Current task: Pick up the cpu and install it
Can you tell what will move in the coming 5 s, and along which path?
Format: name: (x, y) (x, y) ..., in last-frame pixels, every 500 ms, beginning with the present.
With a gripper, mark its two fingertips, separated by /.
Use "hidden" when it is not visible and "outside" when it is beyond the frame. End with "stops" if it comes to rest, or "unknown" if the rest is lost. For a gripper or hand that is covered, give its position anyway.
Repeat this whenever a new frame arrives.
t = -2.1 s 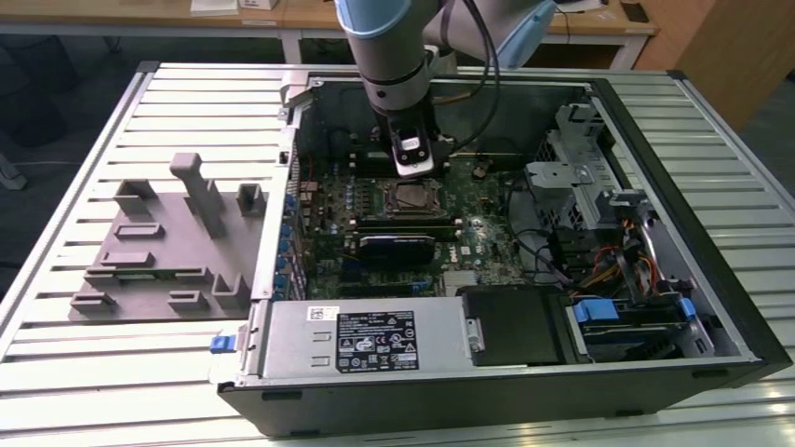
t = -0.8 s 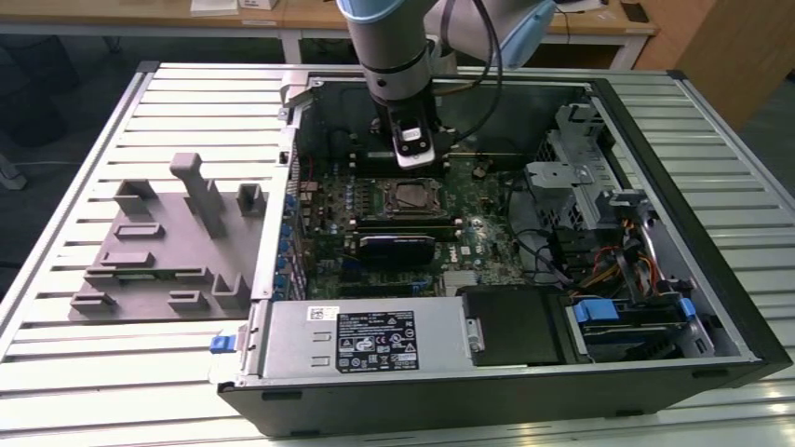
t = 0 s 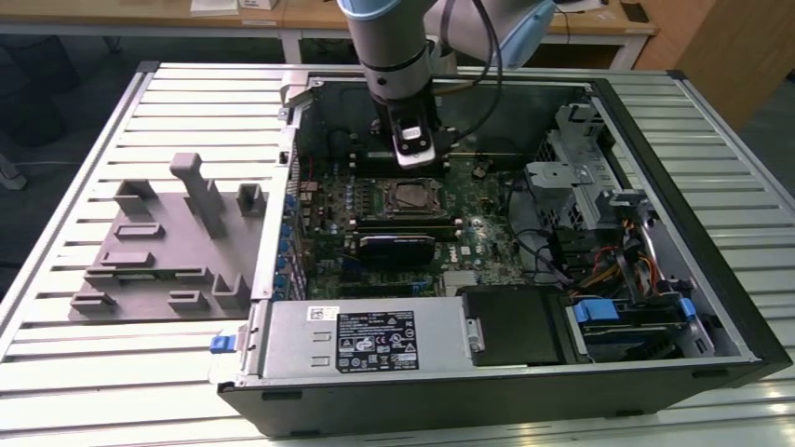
gripper: (422, 169)/(421, 169) (421, 176)/(421, 176) (419, 181)/(419, 181) (416, 183)/(416, 183) (416, 185)/(416, 185) (417, 188)/(417, 188) stops

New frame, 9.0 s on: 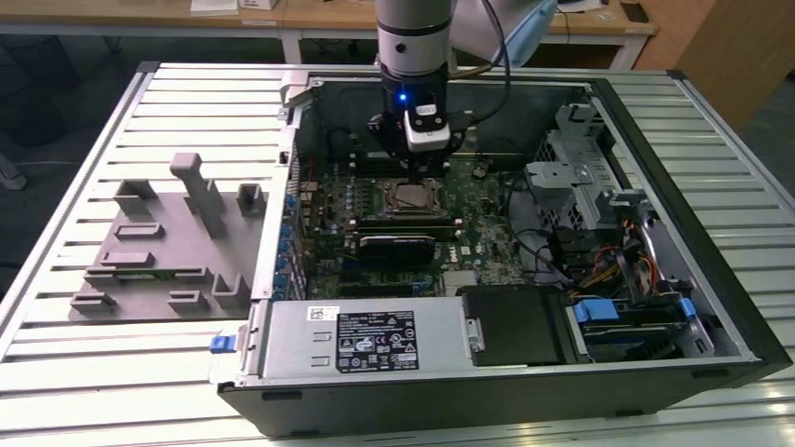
gripper: (416, 181)/(416, 181) (417, 183)/(416, 183) (417, 185)/(416, 185) (417, 186)/(417, 186) (417, 188)/(417, 188) (417, 190)/(417, 190) (418, 193)/(417, 193) (418, 198)/(418, 198) (419, 203)/(419, 203) stops

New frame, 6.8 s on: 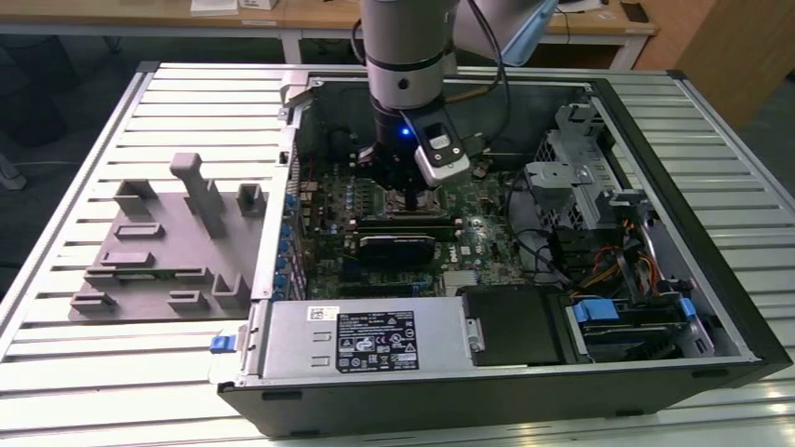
gripper: (412, 206)/(411, 206) (406, 207)/(406, 207) (406, 207)/(406, 207) (399, 207)/(399, 207) stops

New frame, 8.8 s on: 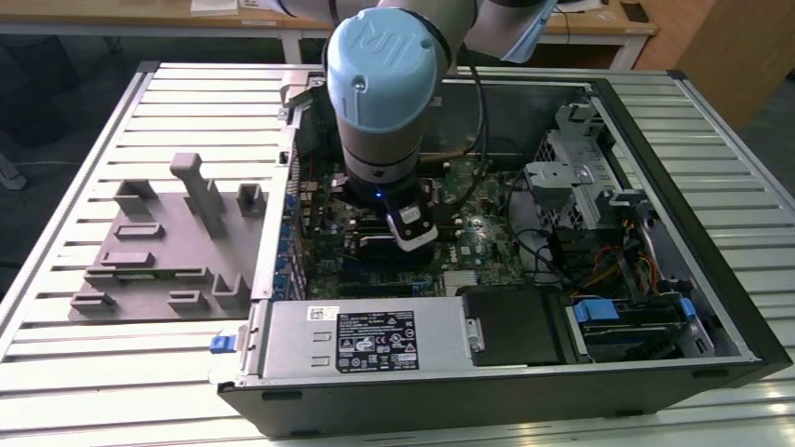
gripper: (382, 211)/(381, 211) (382, 211)/(381, 211) (381, 212)/(381, 212) (382, 211)/(381, 211) (382, 205)/(381, 205) (382, 199)/(382, 199) (383, 198)/(382, 198) (386, 199)/(385, 199) (388, 203)/(388, 203) (393, 199)/(392, 199) (398, 193)/(398, 193)

